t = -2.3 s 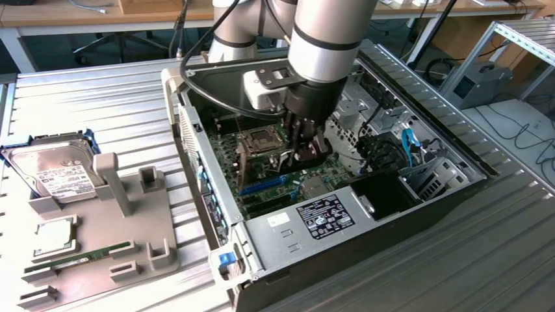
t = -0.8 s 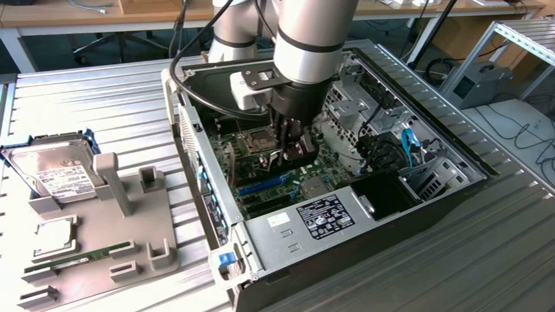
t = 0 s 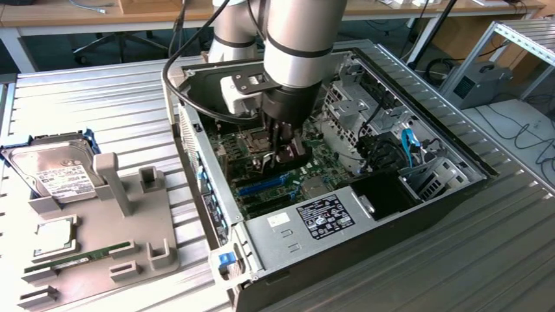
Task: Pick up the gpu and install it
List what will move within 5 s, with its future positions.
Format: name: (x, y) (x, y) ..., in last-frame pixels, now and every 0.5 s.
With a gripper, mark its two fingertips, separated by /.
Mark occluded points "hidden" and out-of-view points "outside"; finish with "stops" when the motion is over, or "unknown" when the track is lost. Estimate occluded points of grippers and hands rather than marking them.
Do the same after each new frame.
gripper: (274, 156)/(277, 164) (271, 159)/(275, 167) (269, 163)/(272, 170) (268, 164)/(272, 171) (268, 165)/(272, 172) (269, 166)/(273, 174) (269, 166)/(272, 174) stops

